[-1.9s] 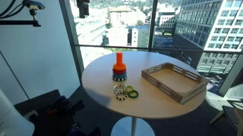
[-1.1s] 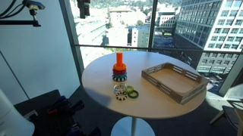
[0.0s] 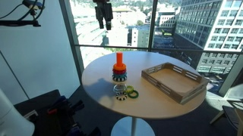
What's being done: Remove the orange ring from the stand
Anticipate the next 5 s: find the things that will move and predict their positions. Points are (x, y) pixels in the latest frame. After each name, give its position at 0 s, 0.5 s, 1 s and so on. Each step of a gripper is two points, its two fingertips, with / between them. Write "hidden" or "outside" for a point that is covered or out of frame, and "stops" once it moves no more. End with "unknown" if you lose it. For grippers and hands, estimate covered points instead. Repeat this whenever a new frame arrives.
gripper: (108, 30)/(102, 29) (112, 47)/(106, 44) (113, 51)/(107, 48) (114, 52)/(108, 49) (116, 57)/(110, 53) (118, 63)/(113, 58) (117, 67)/(113, 62) (117, 68)/(114, 63) (118, 69)/(115, 64) (119, 70)/(116, 65) (120, 70)/(117, 66)

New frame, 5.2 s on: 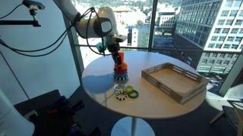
orange ring: (121, 66) (120, 61) (120, 56) (119, 54) (120, 55) (120, 55) (120, 55) (120, 54) (120, 54) stops
orange peg stand with stacked rings: (121, 68) (120, 65) (120, 62) (119, 60) (119, 61) (120, 63) (120, 67) stops
gripper: (120, 69)/(117, 65) (119, 65)/(117, 62) (119, 58)/(116, 56) (118, 57)/(116, 54) (118, 57)/(116, 54) (118, 57)/(116, 55) (118, 57)/(116, 54) (118, 56)/(116, 54) (119, 53)/(115, 50) (119, 51)/(117, 49) (119, 49)/(119, 49)

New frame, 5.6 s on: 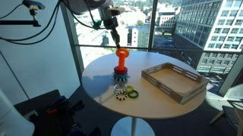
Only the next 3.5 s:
orange ring: (122, 53) (120, 53) (121, 55) (124, 62) (123, 67) (125, 69) stops
gripper: (119, 48)/(119, 48) (119, 47)/(118, 46) (120, 47)/(118, 45) (119, 47)/(116, 44) (114, 51)/(110, 47) (108, 55)/(104, 51) (100, 51)/(96, 48) (94, 44)/(90, 41)

